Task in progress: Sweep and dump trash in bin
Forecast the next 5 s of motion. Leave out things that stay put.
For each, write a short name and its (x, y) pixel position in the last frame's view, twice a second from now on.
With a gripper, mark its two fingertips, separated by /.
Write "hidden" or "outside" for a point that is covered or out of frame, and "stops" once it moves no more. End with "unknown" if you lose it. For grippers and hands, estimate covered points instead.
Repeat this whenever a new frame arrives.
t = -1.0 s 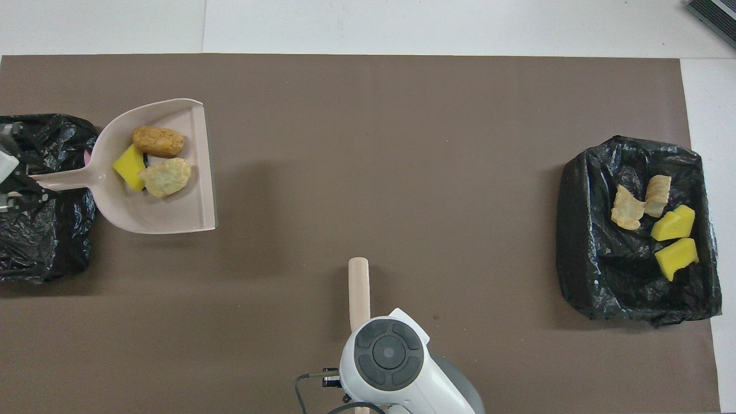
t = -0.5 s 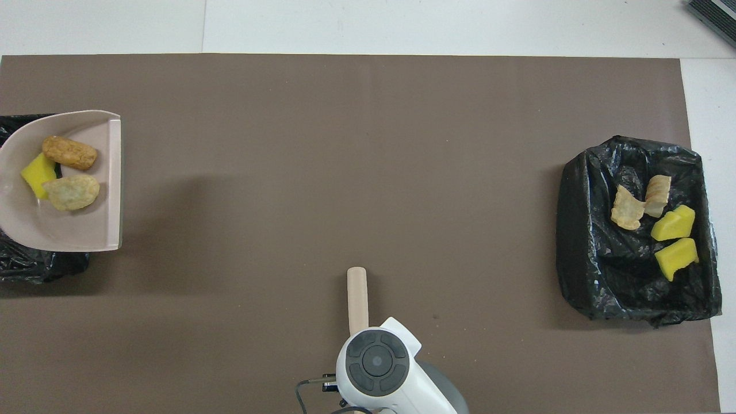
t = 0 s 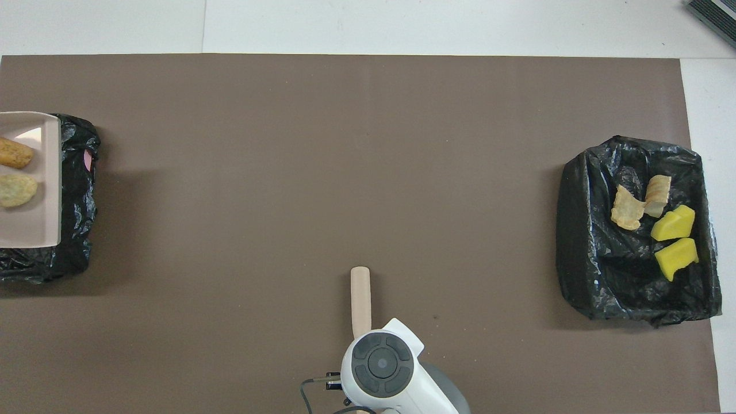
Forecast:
pale pink dustpan: (9, 181) (2, 186) hidden hidden hidden (9, 179) (77, 146) (176, 130) (276, 139) (345, 165) (361, 182)
brown oblong nugget: (9, 152) hidden hidden (35, 159) (44, 168) (44, 168) hidden hidden (44, 168) stops
pale and orange pastry piece: (13, 190) hidden hidden (33, 219) (33, 219) hidden (33, 219) (33, 219) hidden (33, 219) (33, 219)
robot's left gripper: outside outside outside outside outside outside outside (134, 210)/(117, 203) (300, 216)/(284, 214) (362, 244)/(347, 244) (374, 237)/(348, 239)
robot's right gripper: (369, 383)/(356, 383) (369, 383)/(357, 384) (370, 383)/(357, 384) (372, 383)/(358, 384) (382, 370)/(338, 376) (404, 306)/(360, 307) (471, 248)/(427, 244) (555, 208)/(507, 204) (633, 199)/(576, 193) (724, 201)/(656, 191) outside/(734, 206)

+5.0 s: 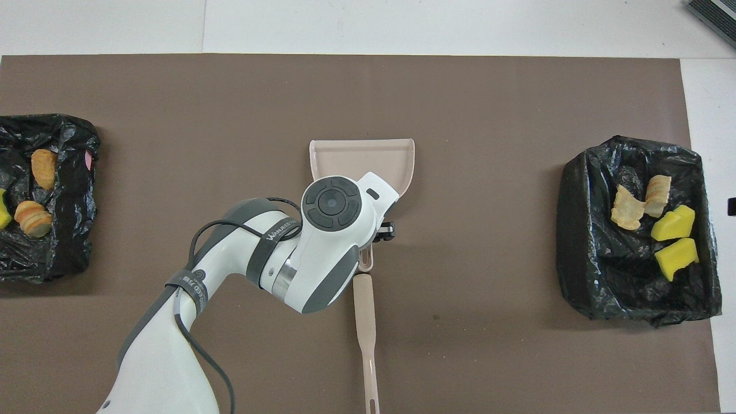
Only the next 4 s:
robot's left gripper: (374, 236)/(347, 238) (334, 202)/(287, 210) (216, 186)/(165, 187) (125, 195)/(72, 190) (116, 196)/(63, 190) (77, 223)/(12, 212) (84, 233)/(19, 221) stops
robot's right gripper: outside/(734, 206) outside/(718, 218) outside/(710, 222) outside/(695, 223) outside/(687, 224) outside/(680, 225) stops

